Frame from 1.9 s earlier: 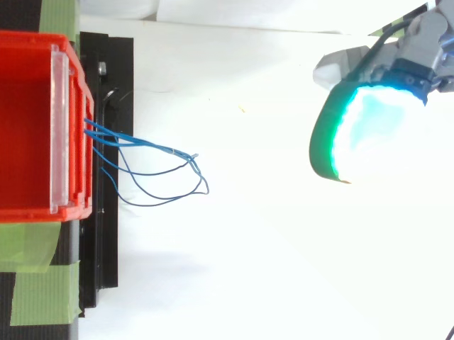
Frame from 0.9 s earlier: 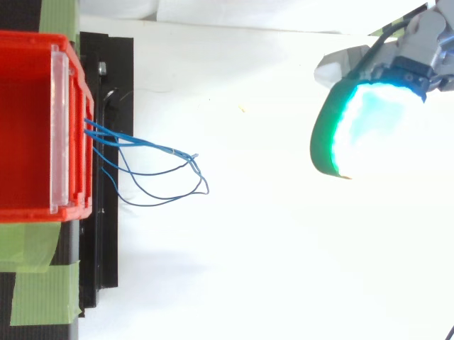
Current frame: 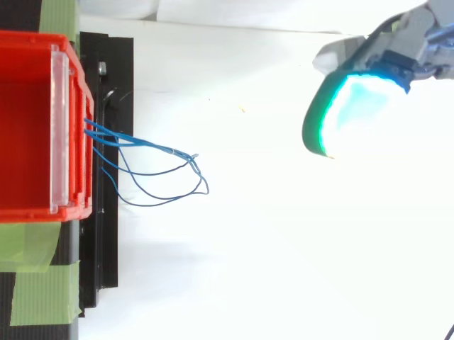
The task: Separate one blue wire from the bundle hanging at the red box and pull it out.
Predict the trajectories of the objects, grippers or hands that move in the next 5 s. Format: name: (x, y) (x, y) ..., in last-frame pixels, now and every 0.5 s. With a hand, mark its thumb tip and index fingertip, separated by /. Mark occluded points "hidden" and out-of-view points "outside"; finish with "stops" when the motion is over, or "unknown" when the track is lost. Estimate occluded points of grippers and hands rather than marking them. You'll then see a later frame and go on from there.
robot hand: (453, 195)/(335, 147) (427, 133)/(311, 108) (370, 111)/(276, 82) (297, 130)/(234, 88) (244, 147)/(188, 99) (221, 160)/(160, 106) (203, 176)/(147, 128) (194, 186)/(145, 148) (190, 182)/(146, 151) (184, 175)/(149, 149) (178, 172)/(146, 150)

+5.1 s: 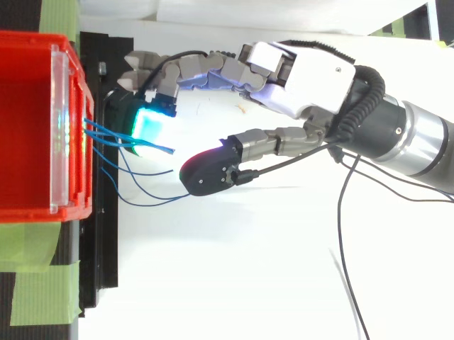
robot hand: (177, 171)/(145, 150) (169, 180)/(138, 160) (170, 180)/(143, 163) (172, 187)/(143, 172) (170, 193)/(141, 179) (166, 187)/(139, 170) (167, 184)/(140, 164) (168, 188)/(141, 166) (170, 192)/(142, 168) (172, 192)/(142, 166) (174, 184)/(142, 157)

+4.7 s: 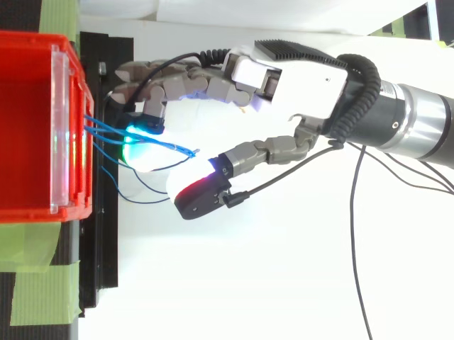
robot hand: (172, 191)/(141, 165) (176, 179)/(143, 151) (179, 166)/(145, 138) (180, 164)/(147, 135) (179, 169)/(149, 138) (178, 172)/(149, 141) (177, 174)/(149, 142) (176, 176)/(148, 144) (176, 177)/(149, 145) (175, 178)/(151, 147) (174, 178)/(155, 154)

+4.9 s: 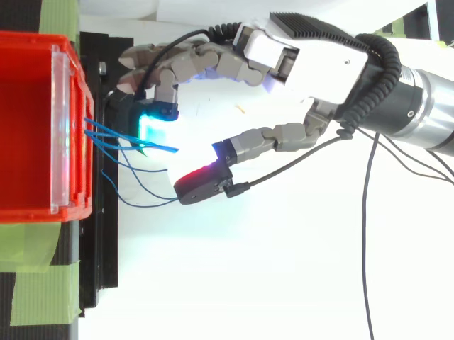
blue wire bundle: (148, 161) (149, 165) (150, 169) (152, 172) (166, 175) (181, 176) (169, 174) (157, 172) (189, 159) stops
robot hand: (174, 177)/(155, 153) (176, 180)/(157, 160) (178, 183)/(159, 167) (179, 184)/(161, 173) (179, 185)/(161, 178) (180, 186)/(164, 181) (181, 183)/(165, 179) (182, 181)/(166, 178) (180, 178)/(166, 179) stops

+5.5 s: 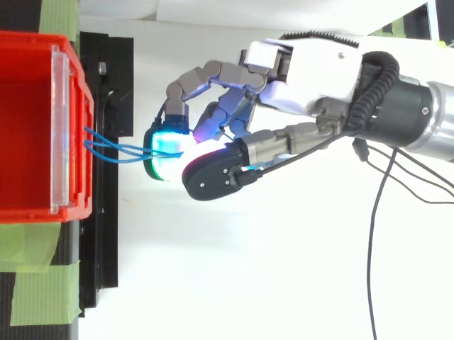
blue wire bundle: (189, 156) (195, 136) (201, 116) (206, 96) (211, 88) (213, 88) (215, 90) (215, 91) (216, 91) (216, 98) (216, 105)
robot hand: (182, 171)/(170, 176) (190, 147)/(179, 147) (198, 122)/(188, 119) (206, 98)/(196, 91) (218, 98)/(204, 78) (220, 98)/(209, 81) (218, 96)/(211, 85) (217, 94)/(210, 86) (216, 91)/(210, 87) (219, 98)/(211, 94) (223, 105)/(212, 101)

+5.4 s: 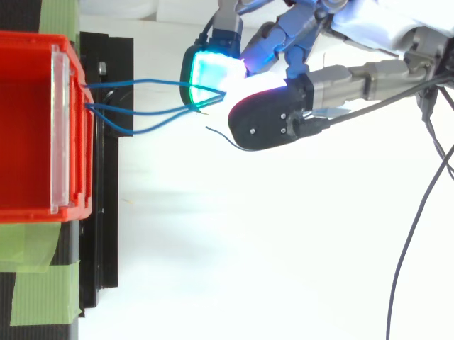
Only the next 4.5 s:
blue wire bundle: (216, 110) (217, 114) (216, 112) (216, 111) (216, 112) (215, 112) (214, 114) (215, 116) (216, 119) (214, 120)
robot hand: (226, 110)/(212, 107) (231, 121)/(212, 109) (229, 114)/(211, 109) (228, 111)/(211, 110) (229, 119)/(211, 111) (230, 110)/(211, 113) (228, 110)/(210, 116) (227, 120)/(210, 117) (226, 130)/(209, 119) (226, 134)/(204, 123)

